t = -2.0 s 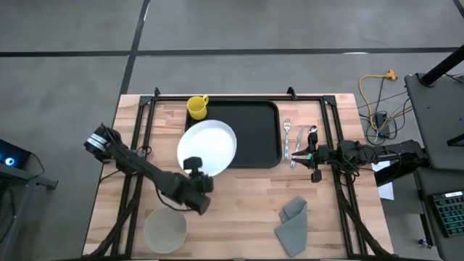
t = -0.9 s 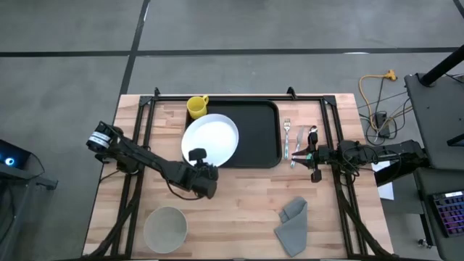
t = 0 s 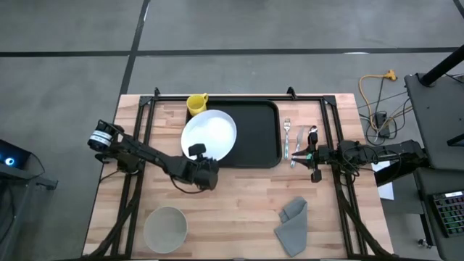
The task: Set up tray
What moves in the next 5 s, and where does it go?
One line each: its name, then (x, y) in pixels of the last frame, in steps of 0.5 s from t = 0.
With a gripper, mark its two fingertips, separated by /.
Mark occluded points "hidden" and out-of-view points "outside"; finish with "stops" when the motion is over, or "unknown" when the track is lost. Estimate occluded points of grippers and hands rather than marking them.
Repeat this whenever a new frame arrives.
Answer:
robot's left gripper: (213, 162)/(213, 162) (213, 162)/(213, 162) (215, 162)/(215, 162) (215, 160)/(215, 160) (214, 162)/(214, 162) (213, 159)/(214, 164) (218, 165)/(219, 170) (217, 180)/(218, 185) (212, 196)/(213, 201) (204, 218)/(204, 224) (208, 236)/(208, 242)

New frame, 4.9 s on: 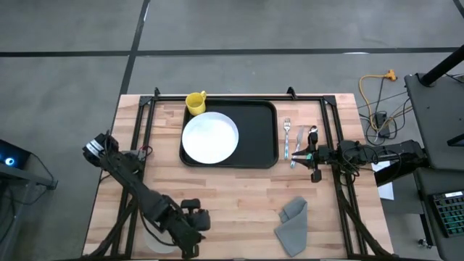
grey bowl: (165, 229) (165, 229) (165, 229) (165, 229) (165, 229) (165, 226) (170, 218) (185, 199) (199, 180) (212, 160) (210, 142)
robot's left gripper: (206, 233)/(206, 239) (199, 248)/(199, 255) (186, 249)/(188, 255) (184, 244)/(186, 249) (181, 238)/(183, 244) (177, 236)/(179, 241) (178, 240)/(178, 240) (189, 225)/(189, 225) (200, 204)/(200, 204) (216, 179)/(216, 179) (209, 160)/(209, 160)

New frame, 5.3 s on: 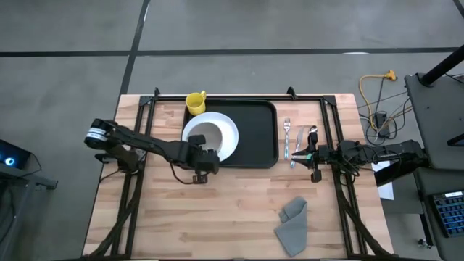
robot's left gripper: (208, 158)/(208, 158) (209, 152)/(209, 152) (211, 153)/(211, 153) (210, 154)/(210, 154) (211, 154)/(211, 154) (209, 149)/(210, 152) (213, 148)/(214, 152) (220, 145)/(220, 149) (225, 149)/(226, 153) (226, 178)/(225, 182) (225, 200)/(224, 205)

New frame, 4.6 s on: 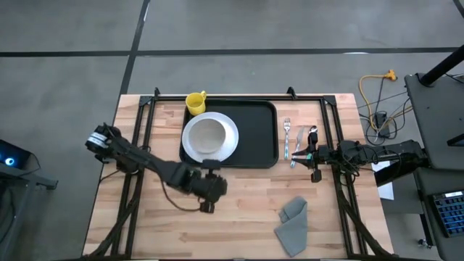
robot's left gripper: (225, 184)/(225, 189) (225, 200)/(224, 205) (225, 199)/(224, 204) (197, 199)/(194, 203) (165, 188)/(162, 192) (151, 192)/(146, 195) (148, 189)/(144, 192) (159, 190)/(156, 193) (162, 192)/(159, 196) (165, 194)/(162, 198) (166, 195)/(163, 198)

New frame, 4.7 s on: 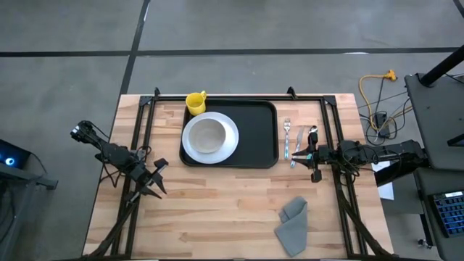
robot's right gripper: (292, 159)/(291, 156) (292, 159)/(291, 155) (298, 152)/(297, 149) (310, 171)/(307, 168) (305, 179)/(303, 176) (301, 182)/(299, 179) (303, 195)/(301, 192) (299, 205)/(294, 198) (298, 212)/(293, 205) (298, 221)/(293, 215) (294, 229)/(289, 223)

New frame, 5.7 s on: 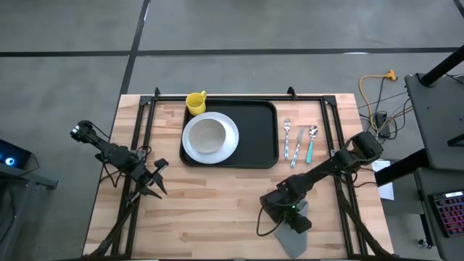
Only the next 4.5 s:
folded grey napkin: (292, 228) (292, 228) (293, 228) (295, 228) (290, 226) (279, 214) (262, 195) (246, 175) (243, 153) (249, 133)
robot's right gripper: (292, 229)/(287, 224) (292, 228)/(287, 223) (293, 228)/(289, 224) (294, 226)/(292, 224) (292, 225)/(292, 225) (273, 216)/(273, 216) (254, 200)/(254, 200) (242, 174)/(242, 174) (246, 136)/(246, 136) (253, 123)/(253, 123)

